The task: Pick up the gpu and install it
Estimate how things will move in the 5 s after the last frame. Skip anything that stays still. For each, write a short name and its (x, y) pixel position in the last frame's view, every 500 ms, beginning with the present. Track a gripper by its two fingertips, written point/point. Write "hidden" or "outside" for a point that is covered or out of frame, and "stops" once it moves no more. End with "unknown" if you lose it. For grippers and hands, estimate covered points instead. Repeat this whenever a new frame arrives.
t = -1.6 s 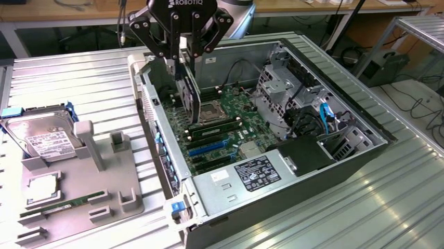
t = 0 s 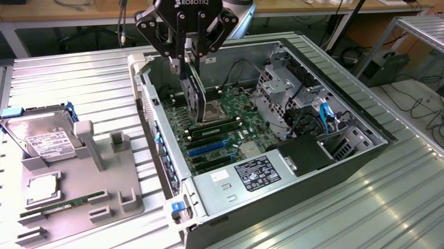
graphics card with black fan: (191, 88) (193, 88) (195, 87) (196, 87) (198, 87) (199, 87) (201, 86) (203, 86) (204, 86) stops
gripper: (194, 75)/(184, 76) (195, 74)/(185, 76) (197, 74)/(186, 76) (198, 74)/(188, 75) (200, 74)/(190, 75) (201, 73)/(191, 75) (203, 73)/(193, 75) (204, 73)/(194, 74) (206, 73)/(196, 74) stops

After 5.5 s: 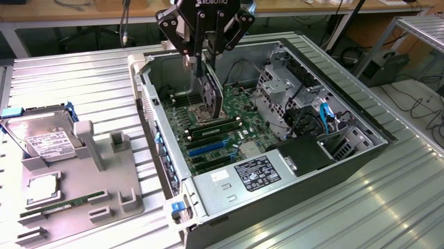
graphics card with black fan: (208, 84) (210, 84) (211, 84) (212, 84) (213, 84) (214, 84) (215, 84) (216, 84) stops
gripper: (209, 72)/(199, 74) (210, 72)/(201, 73) (212, 72)/(202, 73) (213, 72)/(203, 73) (214, 72)/(204, 73) (215, 71)/(205, 73) (216, 71)/(207, 73) (218, 71)/(208, 72) stops

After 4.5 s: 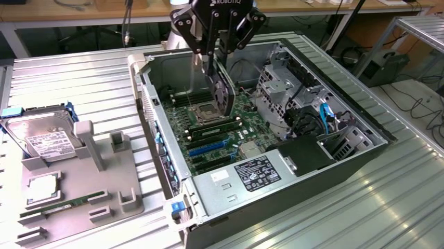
graphics card with black fan: (219, 83) (220, 83) (221, 83) (222, 82) (223, 82) (224, 82) (226, 82) (227, 82) stops
gripper: (220, 71)/(210, 72) (221, 71)/(211, 72) (222, 70)/(212, 72) (223, 70)/(214, 72) (224, 70)/(215, 71) (225, 70)/(216, 71) (227, 70)/(217, 71) (228, 70)/(218, 71) stops

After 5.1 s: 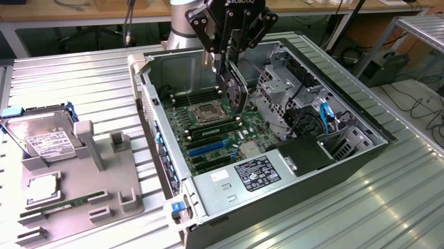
graphics card with black fan: (230, 81) (230, 81) (231, 81) (232, 80) (233, 80) (234, 80) (235, 80) (236, 80) (237, 79) stops
gripper: (231, 69)/(222, 71) (232, 69)/(222, 71) (232, 69)/(223, 70) (233, 69)/(224, 70) (234, 69)/(225, 70) (235, 69)/(226, 70) (236, 69)/(227, 70) (238, 68)/(229, 70) (239, 68)/(230, 70) stops

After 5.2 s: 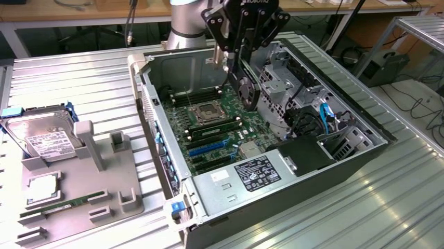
graphics card with black fan: (241, 79) (242, 78) (243, 78) (244, 78) (245, 77) (246, 77) (248, 77) (249, 77) (250, 77) stops
gripper: (243, 68)/(234, 69) (244, 67)/(235, 69) (245, 67)/(237, 69) (247, 67)/(238, 68) (248, 67)/(239, 68) (249, 67)/(240, 68) (250, 67)/(241, 68) (251, 66)/(243, 68) (253, 66)/(244, 67) stops

